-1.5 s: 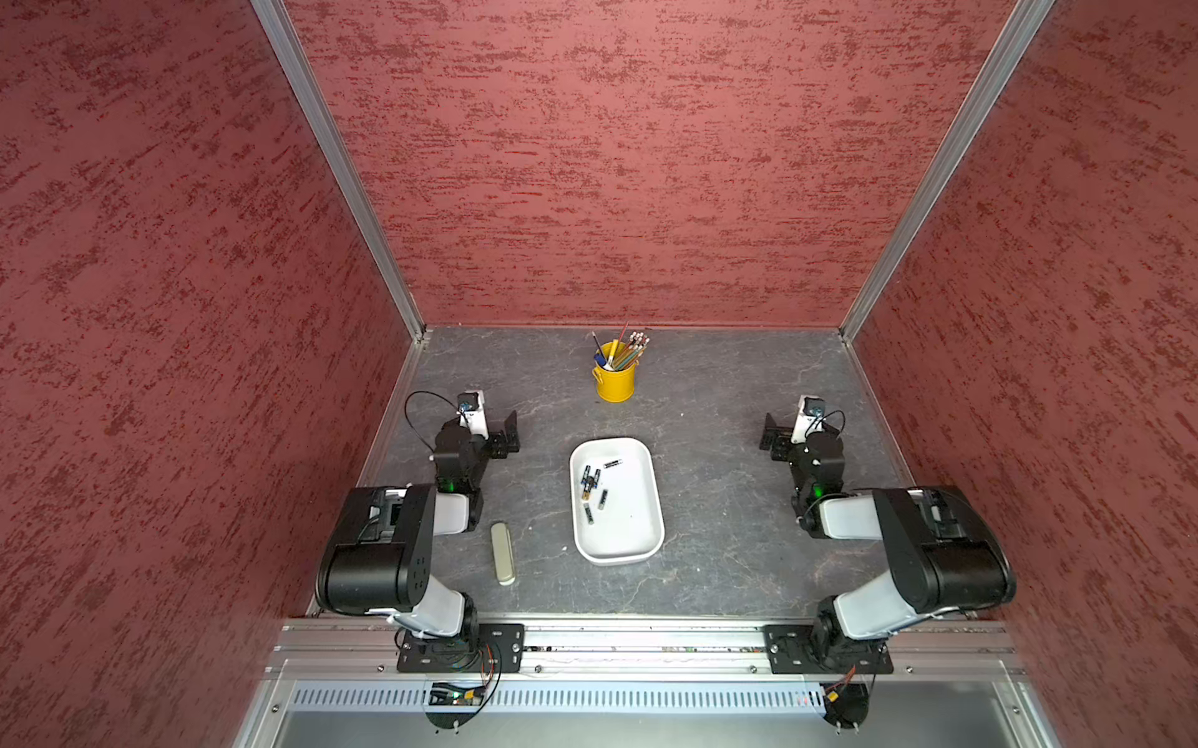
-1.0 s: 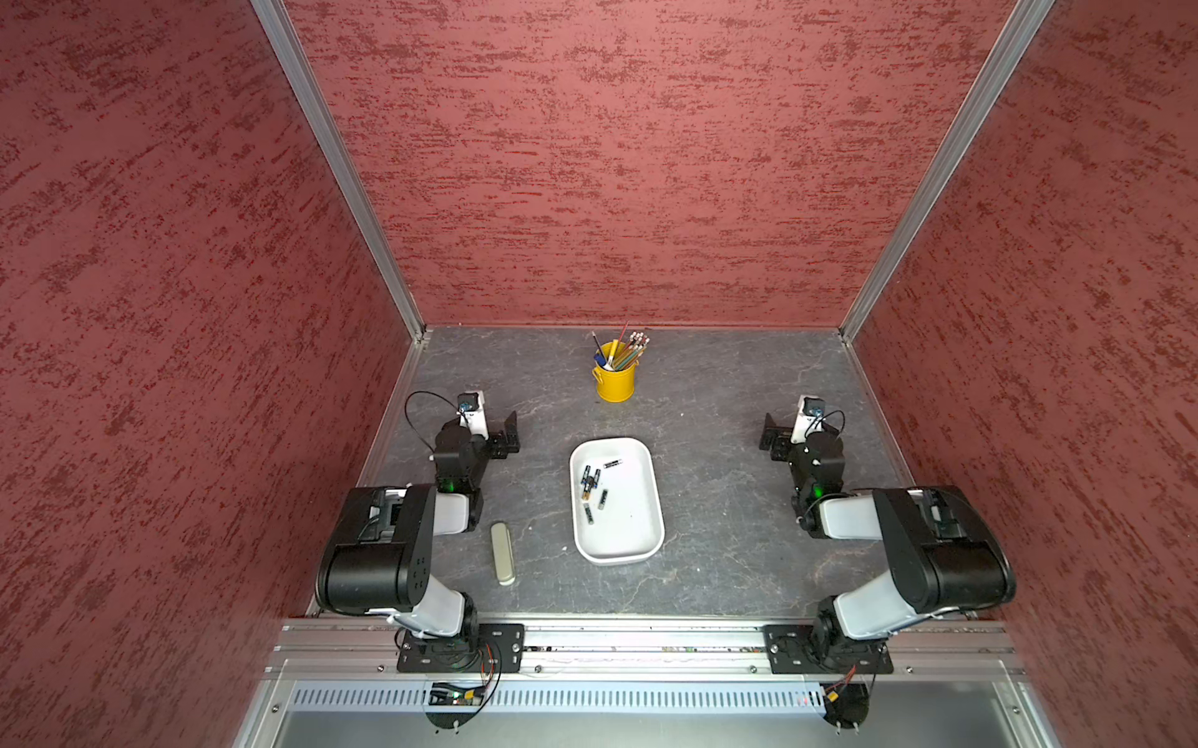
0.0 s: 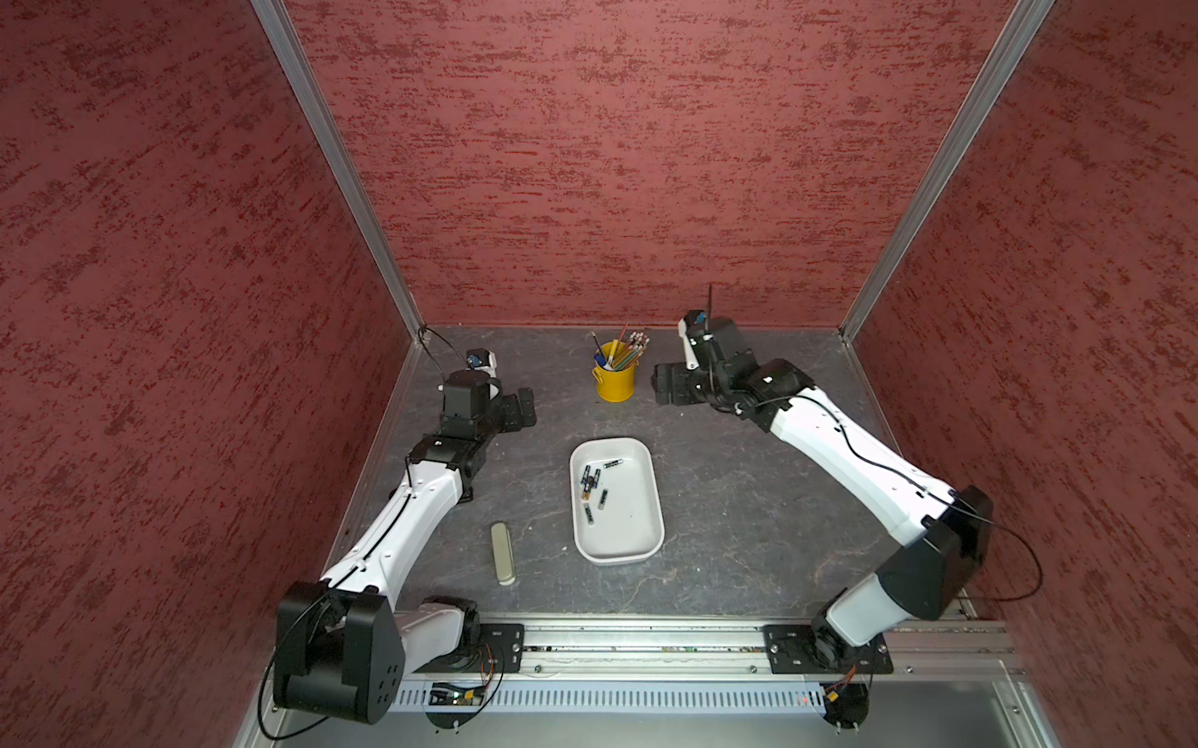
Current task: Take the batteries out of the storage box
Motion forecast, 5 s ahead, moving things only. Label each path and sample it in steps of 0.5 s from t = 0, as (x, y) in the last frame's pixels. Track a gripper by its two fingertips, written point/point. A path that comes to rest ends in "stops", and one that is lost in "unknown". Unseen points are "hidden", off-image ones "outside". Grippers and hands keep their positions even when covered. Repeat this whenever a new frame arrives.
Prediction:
robot's left gripper: (485, 399)/(531, 393) (494, 426)/(536, 415) (494, 439)/(535, 425) (495, 446)/(536, 431) (497, 448)/(537, 433) (497, 448)/(538, 433) (497, 448)/(538, 433) (497, 452)/(538, 437) (511, 448)/(550, 432) (522, 453)/(561, 437) (524, 456)/(562, 439)
robot's right gripper: (655, 380)/(699, 375) (609, 460)/(639, 455) (602, 489)/(626, 486) (595, 489)/(615, 487) (598, 495)/(614, 493) (601, 497)/(612, 496) (605, 499)/(610, 498) (603, 492)/(608, 492) (637, 427)/(642, 427) (702, 461)/(706, 461) (694, 464)/(700, 463)

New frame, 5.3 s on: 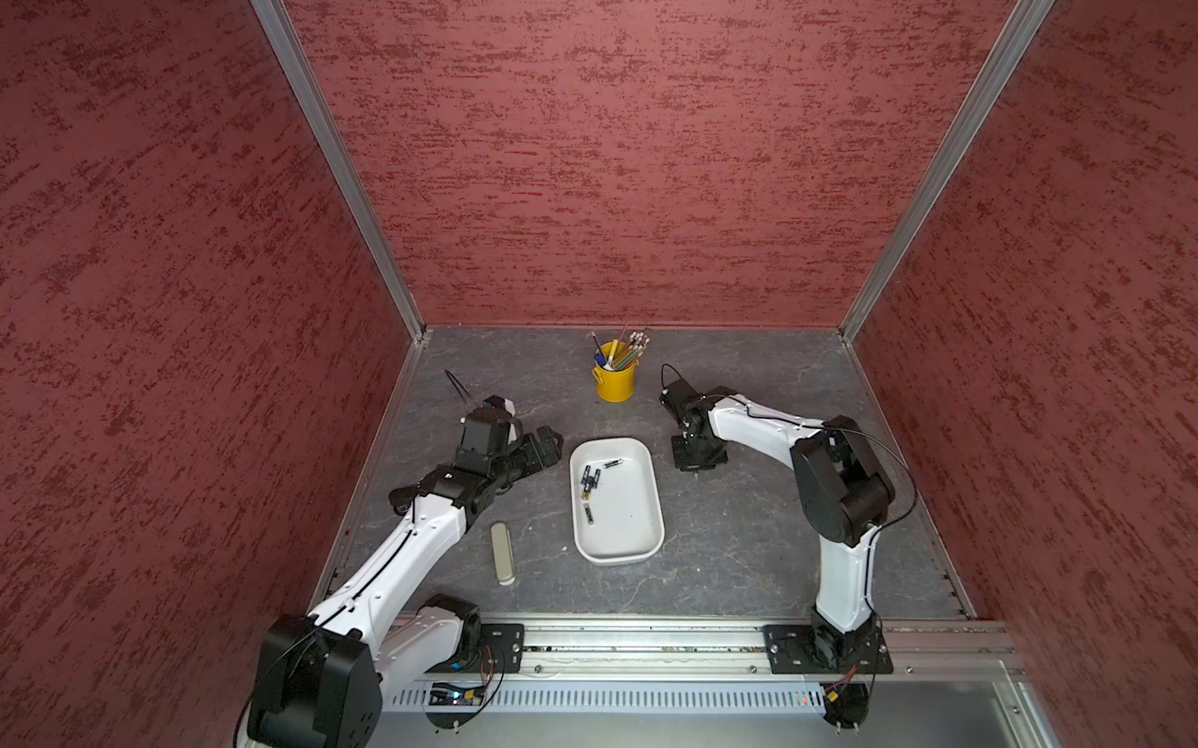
robot's left gripper: (523, 456)/(562, 440) (523, 456)/(562, 440) (523, 457)/(562, 440) (523, 460)/(562, 443) (560, 438)/(608, 437) (589, 464)/(624, 470) (597, 472)/(616, 476) (594, 465)/(609, 469) (595, 468)/(610, 471) stops
robot's right gripper: (693, 467)/(699, 466) (693, 470)/(700, 470) (692, 471)/(702, 470) (692, 451)/(703, 450) (695, 435)/(709, 435) (710, 431)/(724, 432) stops

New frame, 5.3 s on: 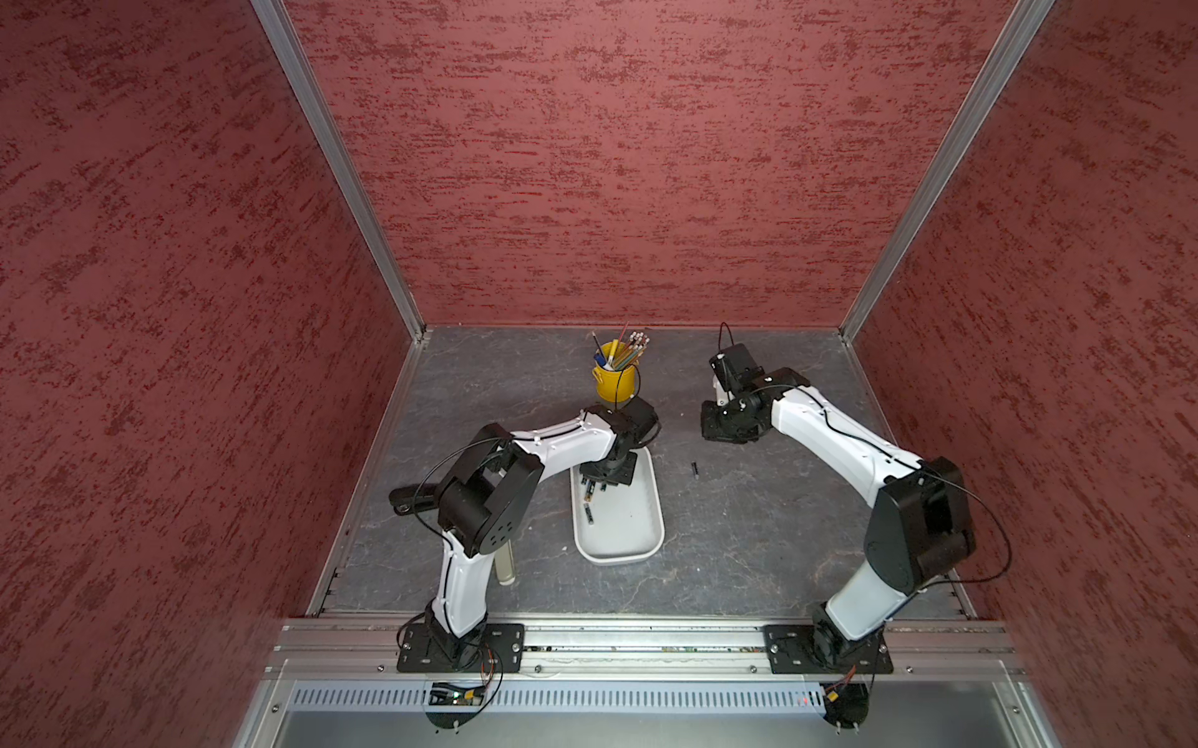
black and blue battery: (603, 482) (621, 466) (634, 433) (640, 423) (640, 423) (640, 423) (640, 423) (676, 443) (711, 464) hidden hidden
robot's left gripper: (605, 476)/(609, 477) (623, 452)/(626, 452) (633, 423)/(635, 422) (639, 416)/(641, 414) (640, 417)/(642, 415) (641, 417)/(642, 415) (637, 421)/(647, 409) (597, 410)/(612, 394) (595, 418)/(612, 402) stops
robot's right gripper: (704, 433)/(718, 434) (682, 433)/(700, 438) (658, 419)/(668, 427) (646, 423)/(654, 430) (640, 421)/(646, 427) (638, 424)/(641, 427) (638, 424)/(640, 426) (668, 449)/(671, 450) (722, 471)/(726, 471) (716, 465)/(719, 465) (709, 474)/(713, 474)

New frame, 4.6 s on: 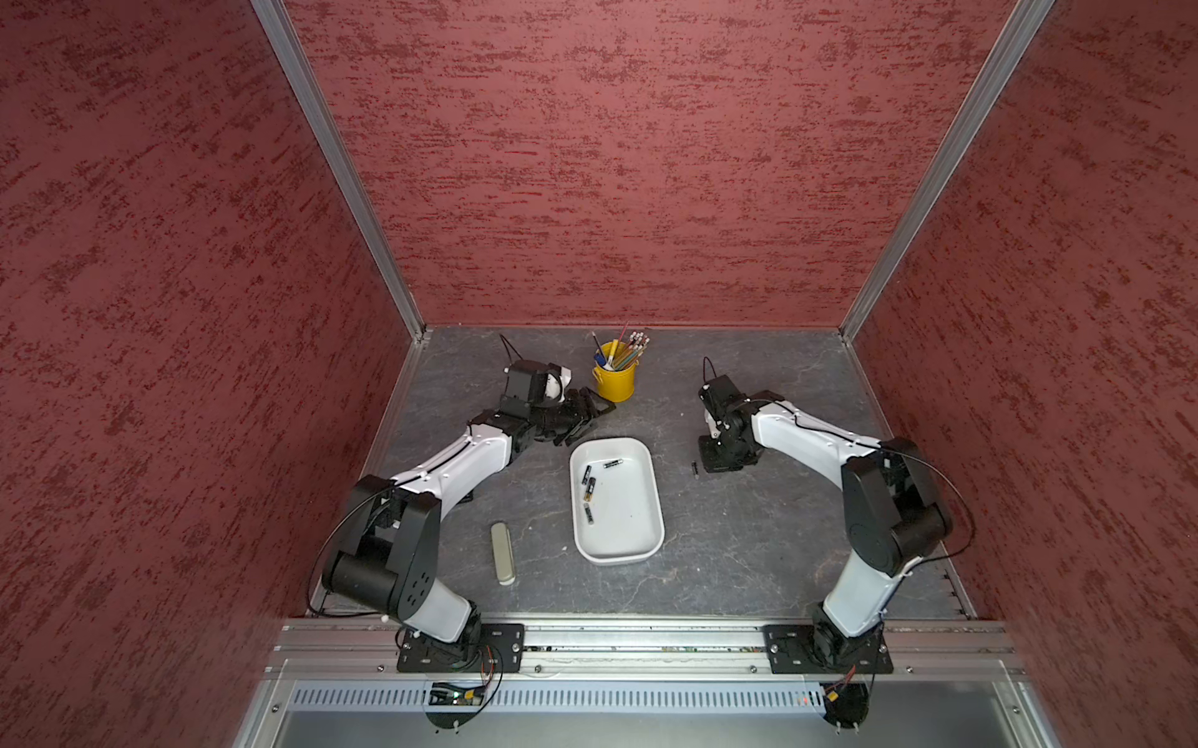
robot's left gripper: (598, 423)/(614, 407) (599, 426)/(615, 409) (597, 432)/(613, 415) (594, 434)/(611, 417) (590, 438)/(608, 421) (585, 422)/(614, 416) (584, 456)/(614, 468) (586, 469)/(609, 479) (587, 480)/(604, 487) stops

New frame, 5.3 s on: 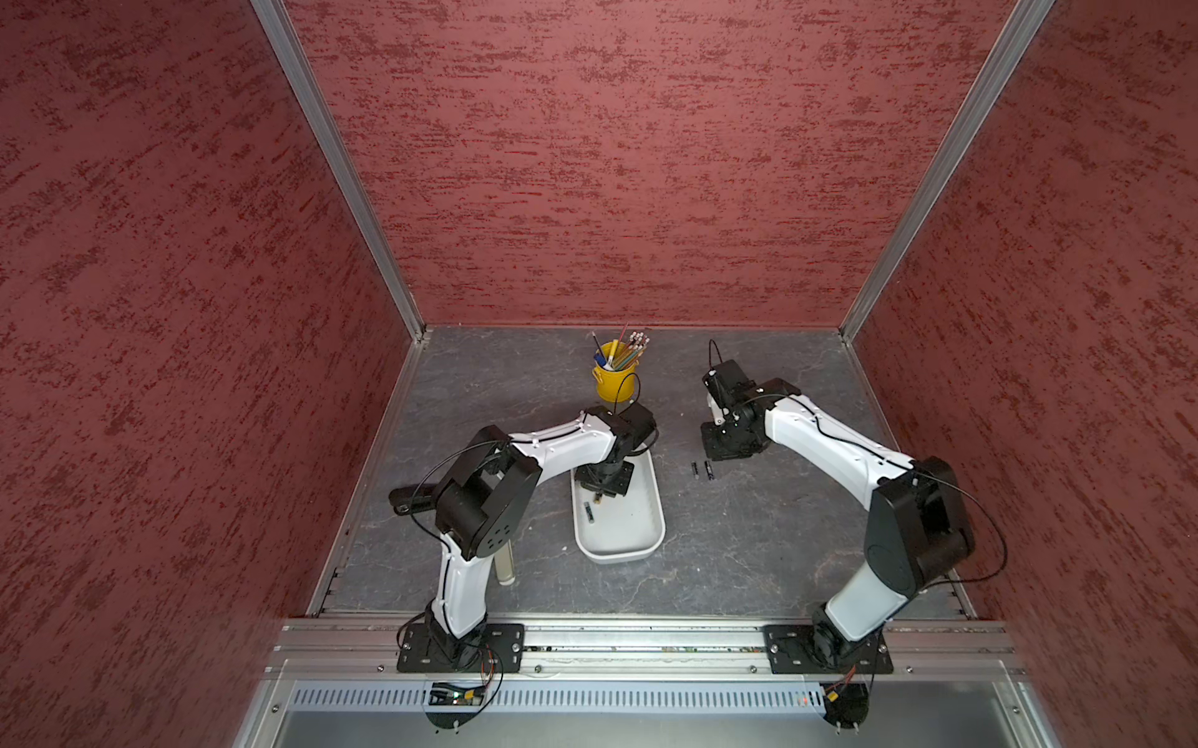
black and copper battery: (599, 492) (612, 482) (629, 461) (639, 447) (645, 440) (650, 434) stops
robot's left gripper: (597, 489)/(606, 492) (602, 486)/(608, 488) (626, 447)/(632, 447) (650, 433)/(653, 430) stops
robot's right gripper: (712, 453)/(724, 452) (712, 452)/(724, 451) (687, 444)/(702, 445) (656, 433)/(669, 437) (654, 431)/(666, 435) (651, 427)/(662, 431) (648, 430)/(658, 433) stops

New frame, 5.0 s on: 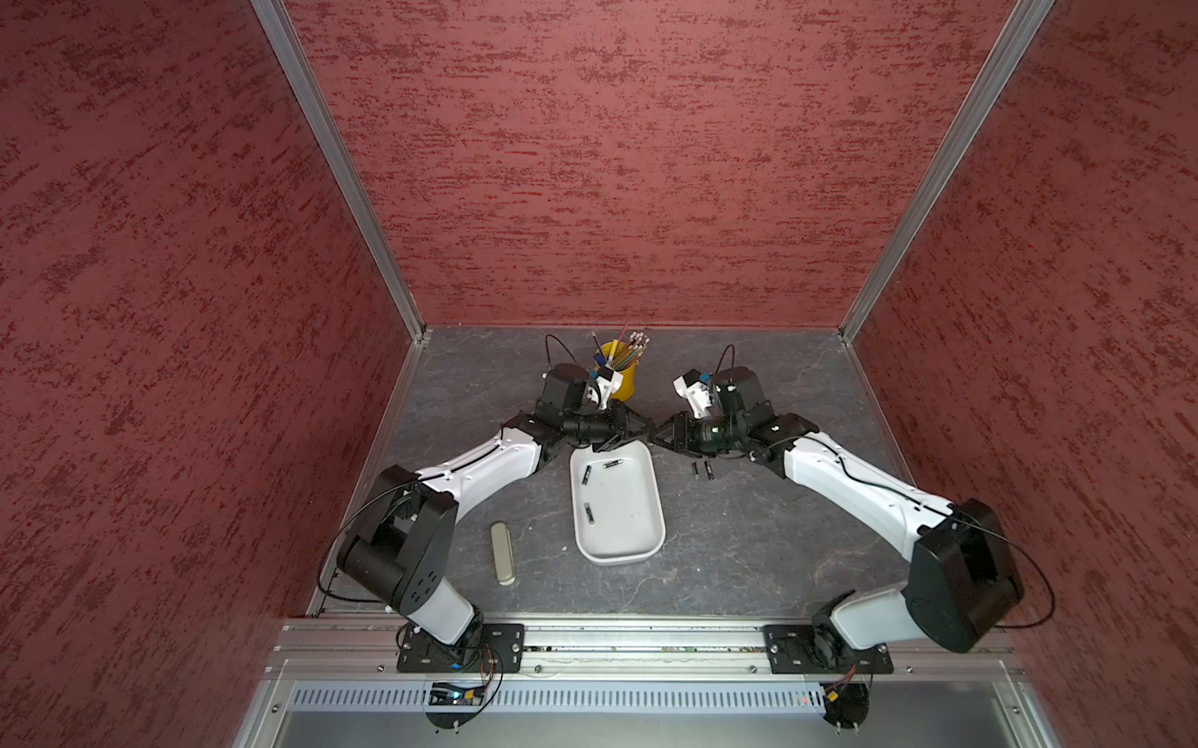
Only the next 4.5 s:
robot's left gripper: (651, 430)/(654, 427) (652, 429)/(657, 426) (646, 426)/(660, 415) (619, 431)/(634, 417) (617, 437)/(633, 424) (615, 444)/(632, 432) stops
robot's right gripper: (648, 438)/(655, 440) (649, 437)/(653, 439) (653, 440)/(657, 442) (714, 461)/(720, 462) (731, 481)/(737, 480) (727, 477)/(733, 476) stops

